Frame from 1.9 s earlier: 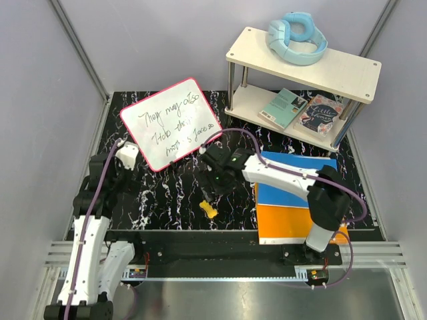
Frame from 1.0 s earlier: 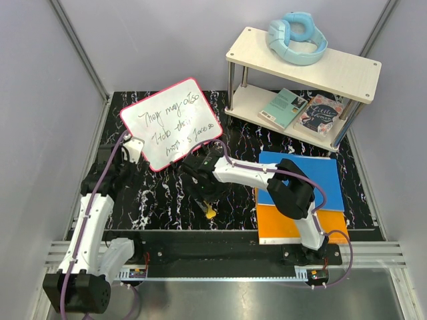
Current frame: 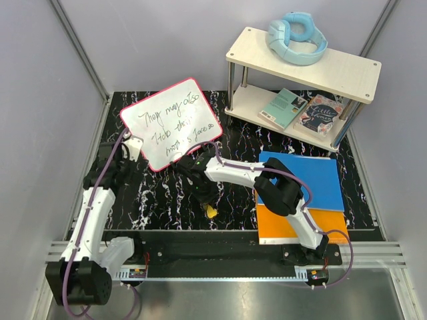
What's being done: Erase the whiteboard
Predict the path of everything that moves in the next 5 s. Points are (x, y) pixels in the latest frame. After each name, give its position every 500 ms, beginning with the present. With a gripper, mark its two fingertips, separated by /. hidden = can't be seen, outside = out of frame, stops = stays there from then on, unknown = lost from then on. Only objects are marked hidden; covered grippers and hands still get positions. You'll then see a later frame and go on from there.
yellow bone-shaped eraser: (209, 209) (208, 199) (204, 165) (192, 144) (191, 131) (194, 133) (198, 133) (200, 126) (185, 129) (157, 147) (155, 142)
robot's left gripper: (114, 169)/(137, 177) (110, 167)/(130, 166) (127, 154)/(132, 149) (137, 141)/(142, 138) (140, 133)/(143, 131) (142, 133)/(142, 132) (143, 135)/(143, 135) (142, 139)/(142, 139) stops
robot's right gripper: (207, 210)/(210, 208) (207, 199)/(209, 198) (200, 160)/(203, 160) (189, 142)/(192, 142) (189, 126)/(192, 126) (193, 131)/(195, 131) (196, 132)/(199, 132) (199, 121)/(201, 120) (186, 123)/(188, 122) (159, 147)/(161, 145) (155, 141)/(157, 139)

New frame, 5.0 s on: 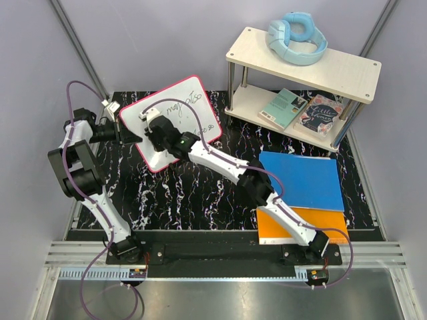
yellow bone-shaped eraser: (154, 142) (167, 130) hidden hidden hidden hidden hidden hidden hidden hidden hidden
robot's left gripper: (141, 140)/(142, 140) (141, 140)/(141, 140) (142, 142)/(142, 142) (141, 143)/(142, 143) (141, 144)/(141, 144) (140, 145)/(140, 145) (140, 145)/(140, 145) (141, 147)/(142, 147) stops
robot's right gripper: (155, 141)/(157, 139) (162, 130)/(165, 128) (207, 107)/(210, 106) (170, 112)/(173, 111) (149, 125)/(151, 123) (140, 123)/(142, 121) (143, 120)/(146, 118) (184, 93)/(187, 92) (208, 101)/(211, 100) (200, 101)/(203, 99) (172, 102)/(174, 100)

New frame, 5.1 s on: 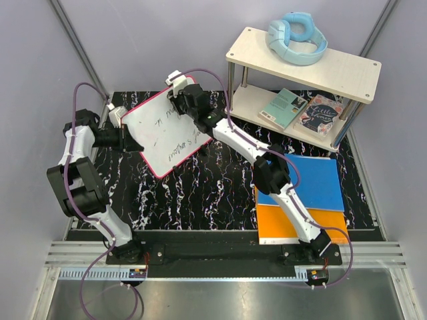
yellow bone-shaped eraser: hidden hidden hidden hidden hidden (164, 107) (142, 113) (137, 117) hidden hidden hidden
robot's right gripper: (171, 102)/(174, 100) (143, 130)/(145, 128) (138, 138)/(140, 135) (170, 121)/(173, 120) (197, 99)/(200, 98) (168, 106)/(170, 104) (145, 118)/(148, 116) (138, 118)/(140, 116) (157, 148)/(159, 146) (164, 151)/(166, 149) (187, 110)/(190, 109)

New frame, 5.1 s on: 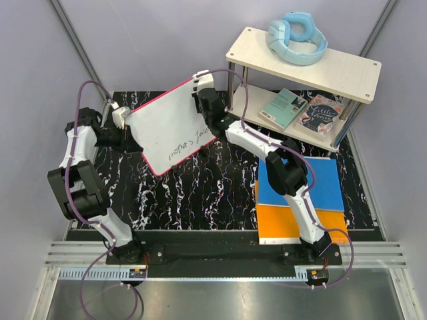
yellow bone-shaped eraser: hidden (198, 86) (183, 90) (189, 103) (200, 132) (212, 132) (217, 121) (214, 128) (207, 130) (199, 134) (201, 137)
robot's right gripper: (199, 97)/(202, 97) (202, 90)/(205, 89) (182, 94)/(185, 93) (199, 91)/(202, 90) (206, 130)/(208, 129) (214, 131)/(217, 132) (218, 118)/(220, 119) (215, 125)/(217, 126) (212, 124)/(213, 126) (191, 135)/(193, 136) (179, 161)/(182, 162)

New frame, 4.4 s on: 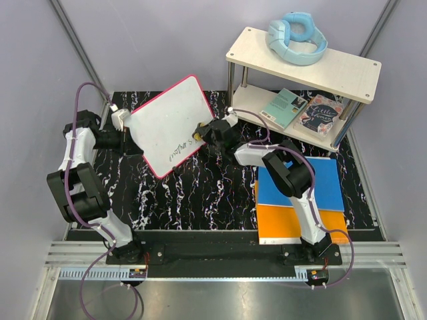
yellow bone-shaped eraser: (199, 133) (200, 136) (202, 138) (200, 137) (197, 136) (195, 136) (193, 135) (180, 144) hidden hidden hidden
robot's right gripper: (198, 131)/(200, 132) (175, 158)/(177, 159) (195, 144)/(197, 145) (204, 129)/(206, 130) (196, 135)/(198, 135) (194, 136)/(196, 135) (191, 136)/(194, 135) (179, 145)/(182, 144) (172, 151)/(174, 149) (161, 160)/(164, 158) (169, 153)/(172, 151)

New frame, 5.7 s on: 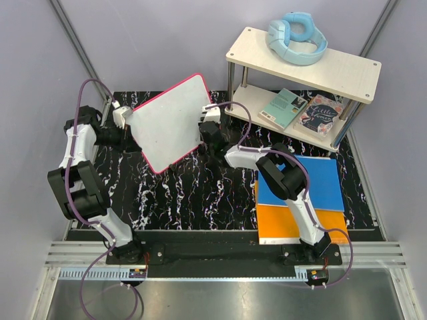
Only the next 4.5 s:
pink-framed whiteboard: (172, 123) (172, 123) (172, 123) (172, 123) (172, 123) (172, 123) (171, 122) (165, 116) (162, 113) (171, 115)
yellow bone-shaped eraser: hidden (201, 137) (198, 137) (199, 139) (201, 137) (202, 129) (201, 121) (183, 108) (180, 116) (177, 130)
black wire easel stand: (183, 152) (183, 152) (183, 152) (183, 152) (183, 152) (183, 152) (183, 152) (172, 149) (161, 147) (162, 158)
robot's left gripper: (141, 150)/(141, 150) (141, 150)/(141, 150) (141, 150)/(141, 150) (141, 150)/(141, 150) (141, 150)/(141, 151) (141, 151)/(141, 151) (141, 151)/(141, 151) (137, 159)/(137, 159) (137, 160)/(137, 160) (131, 148)/(141, 152)
robot's right gripper: (205, 125)/(208, 125) (200, 135)/(203, 135) (195, 132)/(197, 133) (202, 136)/(203, 138) (202, 133)/(204, 135) (207, 124)/(209, 125) (206, 121)/(208, 123) (178, 99)/(180, 100) (180, 113)/(182, 114) (179, 123)/(181, 124)

